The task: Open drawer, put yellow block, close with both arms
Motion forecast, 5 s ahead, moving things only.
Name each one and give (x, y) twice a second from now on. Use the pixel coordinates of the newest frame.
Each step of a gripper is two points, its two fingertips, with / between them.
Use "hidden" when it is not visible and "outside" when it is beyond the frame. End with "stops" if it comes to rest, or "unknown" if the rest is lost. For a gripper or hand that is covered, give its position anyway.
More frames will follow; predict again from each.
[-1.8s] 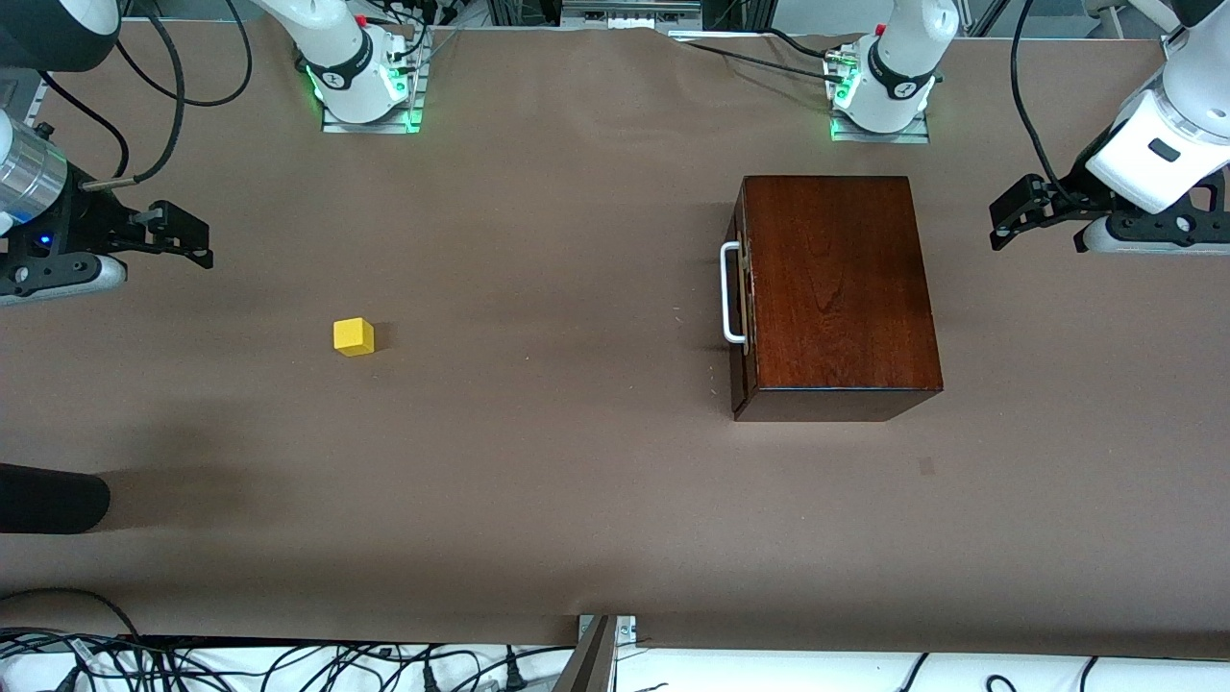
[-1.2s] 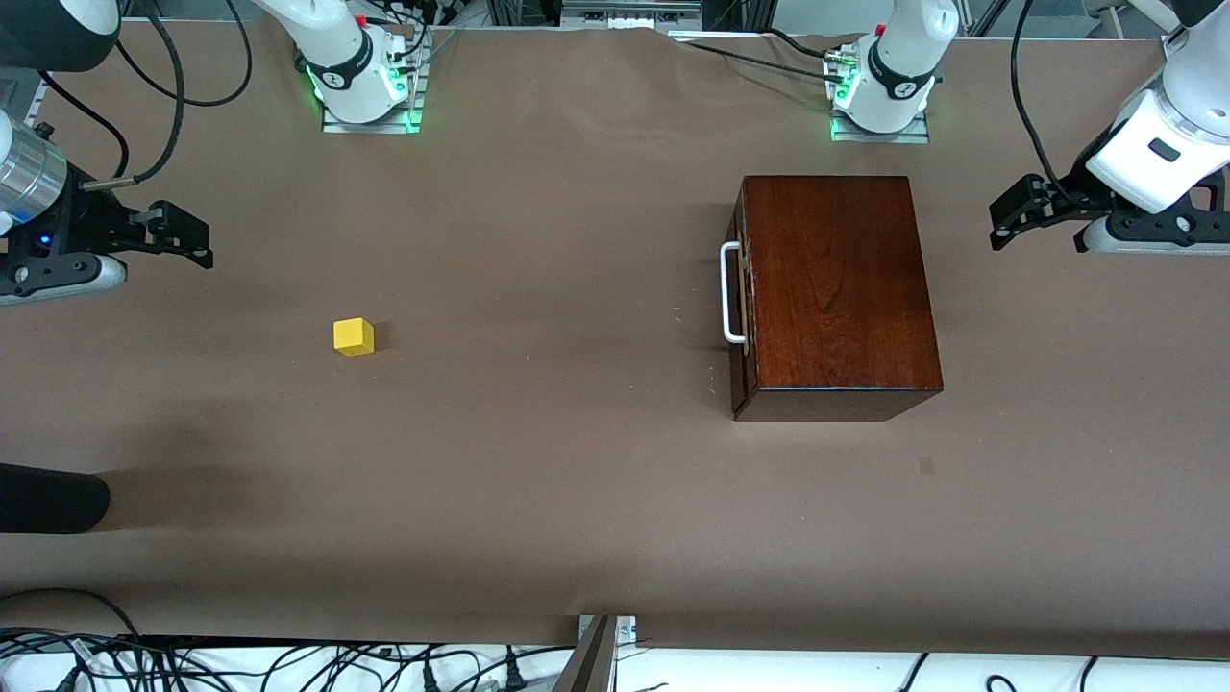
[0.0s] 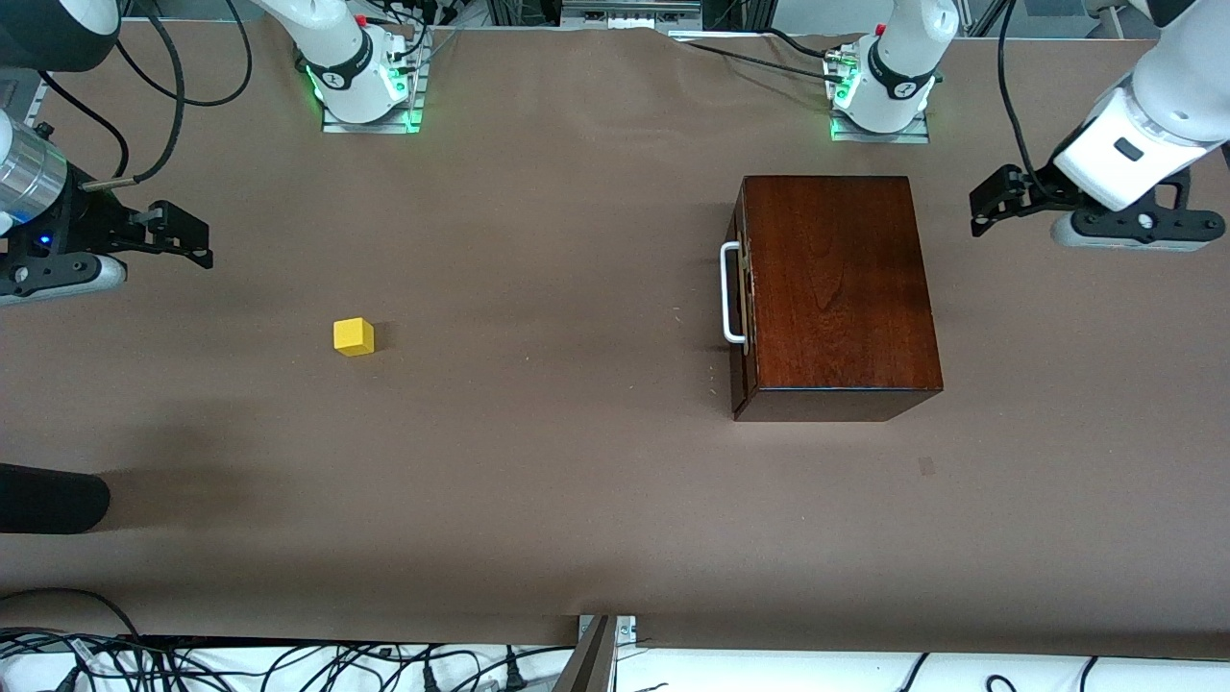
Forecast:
robot's left gripper: (976, 226)/(1053, 230) (895, 229)/(967, 241) (785, 241)/(854, 252) (680, 255)/(743, 256) (670, 262)/(731, 262) (679, 281)/(737, 280) (681, 294)/(737, 294) (677, 304)/(732, 306) stops
robot's right gripper: (128, 273)/(206, 262) (128, 273)/(206, 262) (128, 273)/(206, 262) (128, 273)/(206, 262) (126, 276)/(205, 264) (130, 285)/(209, 273) (133, 290)/(213, 277) (144, 298)/(221, 286) (150, 306)/(226, 294) (155, 311)/(230, 300) (168, 312)/(242, 298)

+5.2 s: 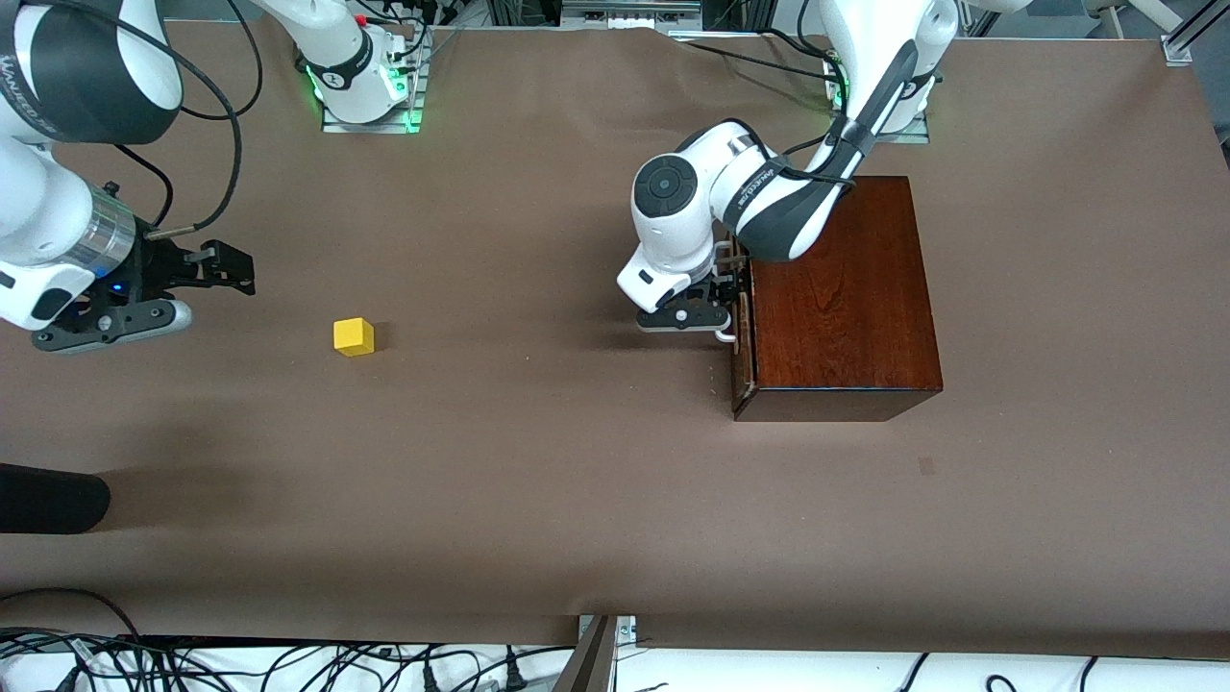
yellow block: (354, 336) (354, 336) (354, 336) (354, 336) (354, 336) (354, 336) (352, 338) (358, 342) (415, 323) (531, 273) (637, 228)
wooden drawer with white handle: (815, 296) (803, 296) (789, 296) (776, 296) (765, 296) (750, 296) stops
robot's left gripper: (664, 306)/(718, 305) (651, 301)/(705, 299) (642, 300)/(696, 299) (621, 303)/(675, 302) (611, 301)/(665, 302) (591, 302)/(646, 304) (607, 295)/(666, 295) (696, 289)/(762, 292) (872, 285)/(948, 281) (1007, 267)/(1086, 261) (1016, 256)/(1093, 248)
robot's right gripper: (176, 304)/(248, 289) (240, 333)/(302, 319) (291, 343)/(344, 333) (308, 346)/(358, 337) (319, 344)/(368, 335) (324, 342)/(372, 334) (336, 341)/(368, 336) (339, 349)/(368, 344) (375, 342)/(406, 328) (495, 302)/(522, 278) (647, 221)/(662, 193)

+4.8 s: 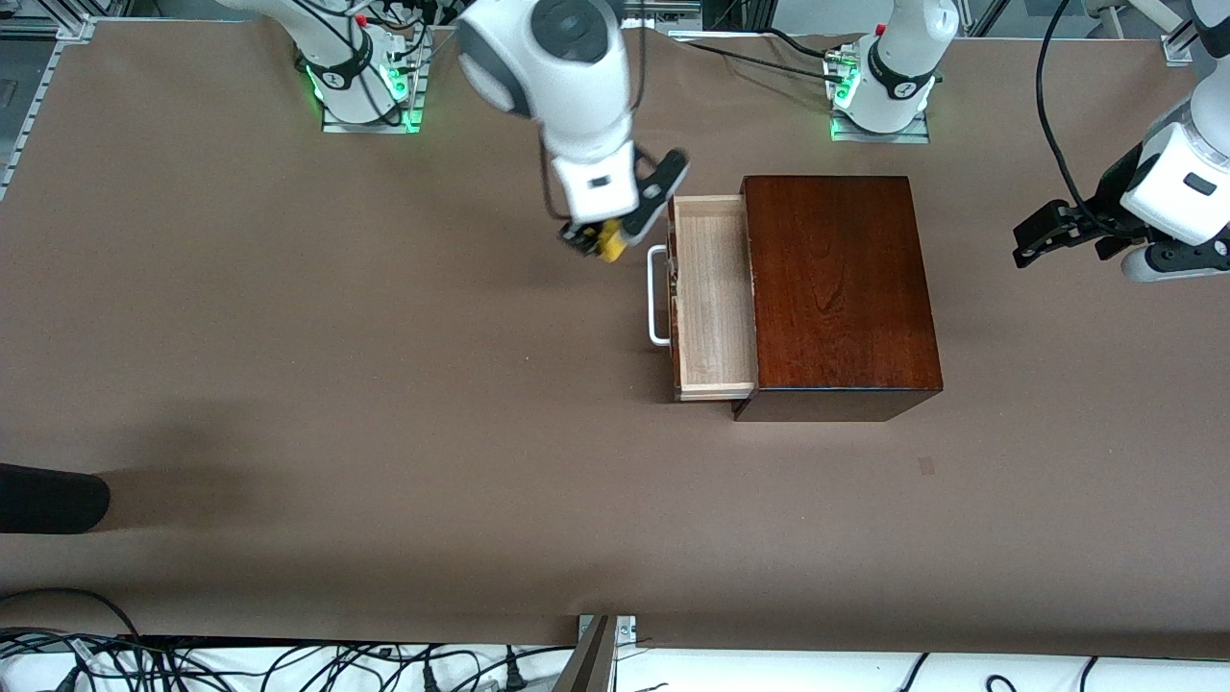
yellow block: (605, 240) (692, 205) (705, 228) (702, 255) (700, 267) (698, 277) stops
robot's left gripper: (1020, 258)/(1096, 250) (1017, 254)/(1093, 247) (1018, 254)/(1094, 246) (1013, 253)/(1089, 246) (1011, 251)/(1088, 244) (1010, 251)/(1087, 243) (1010, 251)/(1086, 243) (963, 230)/(1040, 230) (860, 202)/(926, 230) (731, 190)/(786, 234) (599, 193)/(644, 242)
robot's right gripper: (597, 249)/(617, 221) (687, 216)/(697, 188) (703, 244)/(707, 217) (702, 270)/(703, 244) (699, 280)/(698, 254) (695, 289)/(694, 257) (686, 310)/(690, 262) (513, 358)/(555, 299) (259, 352)/(334, 298) (132, 284)/(209, 248) (138, 280)/(212, 255)

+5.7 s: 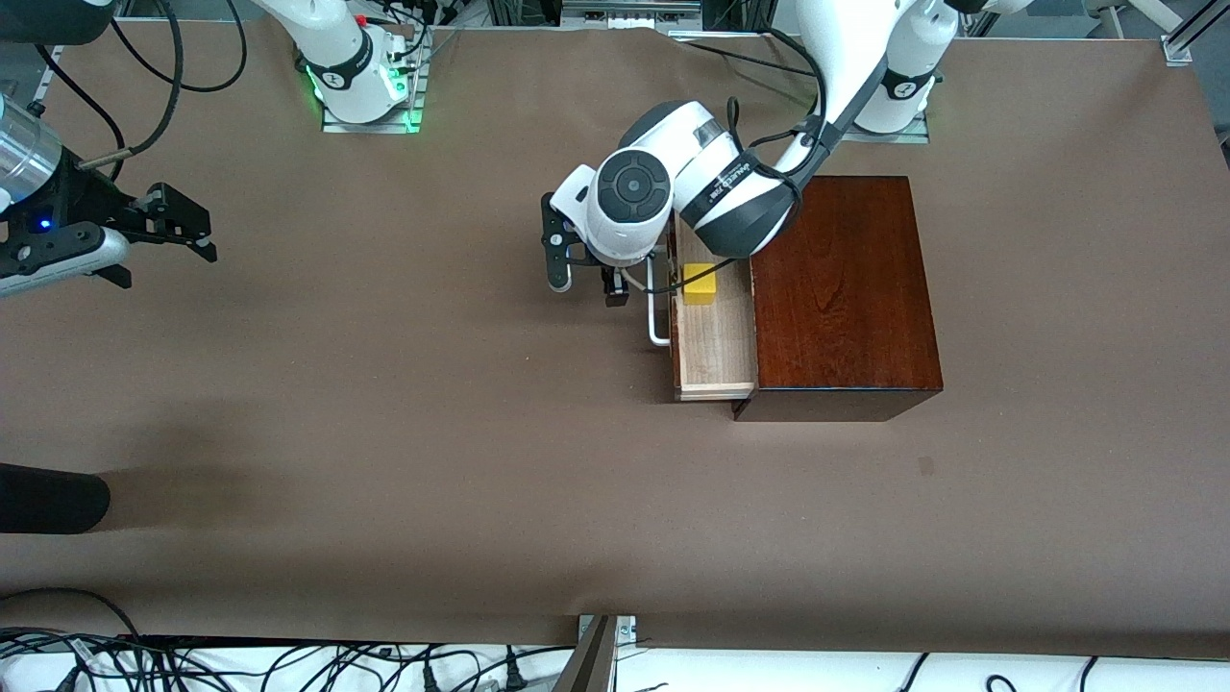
yellow block: (700, 283) (700, 283) (711, 281) (728, 281) hidden hidden hidden hidden hidden hidden hidden
wooden drawer with white handle: (750, 296) (750, 296) (761, 296) (795, 296) (820, 296) stops
robot's left gripper: (607, 234)/(613, 290) (629, 253)/(626, 306) (657, 256)/(652, 308) (698, 253)/(697, 306) (719, 254)/(720, 307) (718, 254)/(720, 308) (757, 271)/(771, 333) (880, 298)/(922, 362) (958, 294)/(1041, 329) (1021, 261)/(1101, 265) (1016, 247)/(1094, 250)

